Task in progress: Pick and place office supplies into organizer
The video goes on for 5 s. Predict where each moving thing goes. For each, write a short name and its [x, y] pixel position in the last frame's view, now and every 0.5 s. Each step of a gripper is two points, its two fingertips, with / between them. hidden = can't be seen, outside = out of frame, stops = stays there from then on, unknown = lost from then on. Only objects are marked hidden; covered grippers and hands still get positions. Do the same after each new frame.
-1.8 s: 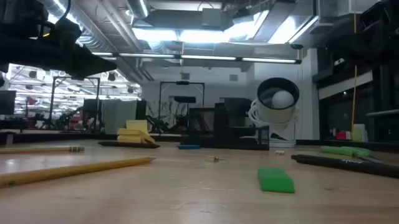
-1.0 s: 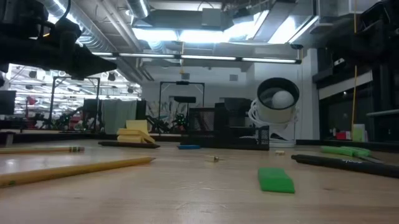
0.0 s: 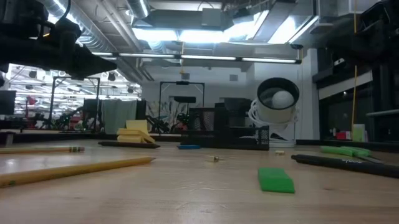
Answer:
robot's left gripper: [116, 68]/[116, 68] [116, 68]/[116, 68] [116, 68]/[116, 68] [116, 68]/[116, 68] [116, 68]/[116, 68] [116, 68]/[116, 68] [116, 68]/[116, 68] [116, 68]/[116, 68] [116, 67]/[116, 67] [116, 68]/[116, 68] [105, 52]/[105, 51]

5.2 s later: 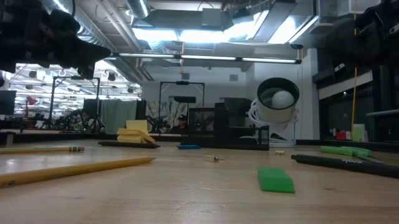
robot's left gripper: [110, 51]/[110, 51] [110, 35]/[110, 35] [117, 70]/[117, 70] [118, 72]/[118, 72] stops
robot's right gripper: [324, 47]/[324, 48] [318, 53]/[318, 54] [323, 65]/[323, 65] [342, 85]/[343, 86] [350, 99]/[353, 100] [360, 120]/[371, 117] [361, 139]/[371, 136] [358, 157]/[369, 156] [353, 157]/[364, 156] [351, 158]/[360, 157] [354, 157]/[355, 157]

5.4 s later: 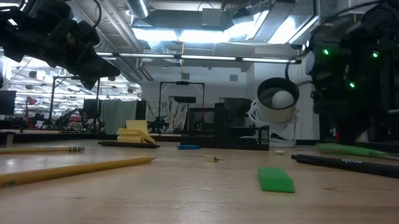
green-handled scissors: [355, 151] [324, 119] [273, 88] [253, 70] [237, 58] [220, 58] [207, 70] [208, 81] [205, 97] [204, 103] [202, 107]
robot's left gripper: [119, 73]/[119, 73] [120, 71]/[120, 71] [120, 71]/[120, 71] [120, 71]/[120, 71] [123, 67]/[123, 67] [122, 65]/[121, 65] [120, 71]/[120, 71] stops
robot's right gripper: [339, 149]/[340, 148] [298, 114]/[299, 114] [251, 71]/[251, 71] [240, 45]/[241, 46] [237, 41]/[237, 41] [217, 36]/[218, 37] [215, 50]/[216, 50] [211, 63]/[212, 63] [209, 77]/[210, 77] [208, 85]/[210, 84] [207, 87]/[211, 85]

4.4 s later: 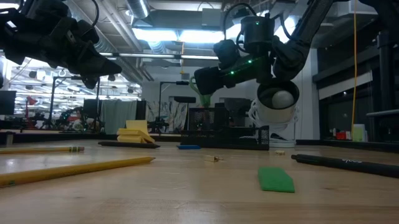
green-handled scissors: [204, 102] [203, 106] [199, 110] [197, 110] stops
robot's left gripper: [120, 71]/[120, 71] [120, 71]/[120, 71] [120, 71]/[120, 71] [120, 71]/[120, 71] [124, 58]/[124, 58] [126, 51]/[126, 51] [128, 67]/[128, 67] [121, 83]/[121, 83] [119, 104]/[115, 105] [121, 125]/[115, 129] [124, 137]/[118, 140]
robot's right gripper: [209, 81]/[210, 81] [207, 86]/[210, 85] [203, 86]/[209, 84] [199, 71]/[205, 69] [196, 43]/[198, 42] [206, 41]/[206, 41] [210, 63]/[210, 63] [211, 69]/[211, 69] [213, 74]/[213, 74] stops

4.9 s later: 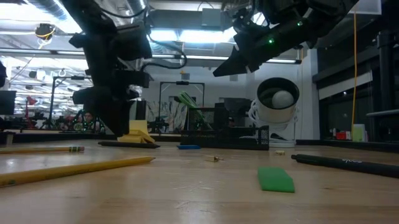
black pen: [128, 144] [128, 145] [127, 145] [139, 128] [158, 100] [176, 76] [191, 71] [213, 58] [228, 67] [224, 72] [218, 73]
robot's left gripper: [125, 134]/[119, 136] [117, 150]/[111, 152] [113, 150]/[112, 150] [131, 128]/[130, 129] [162, 81]/[162, 81] [166, 83]/[166, 83] [171, 82]/[171, 83] [208, 62]/[209, 62] [226, 75]/[226, 75] [216, 78]/[216, 78] [216, 78]/[217, 78]
robot's right gripper: [213, 74]/[213, 74] [213, 74]/[213, 74] [213, 74]/[213, 74] [216, 62]/[216, 63] [232, 47]/[232, 47] [235, 43]/[235, 44] [236, 49]/[236, 49] stops

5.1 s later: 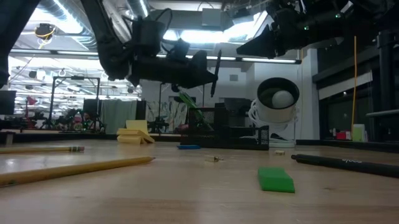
black pen: [216, 73] [215, 77] [218, 91] [219, 111] [220, 122] stops
robot's left gripper: [215, 78]/[216, 78] [214, 82]/[215, 82] [220, 92]/[220, 92] [217, 94]/[221, 94] [220, 91]/[226, 90] [219, 63]/[225, 63] [217, 54]/[224, 54] [188, 68]/[190, 72] [141, 100]/[140, 105] [123, 116]/[121, 123] [126, 118]/[124, 125]

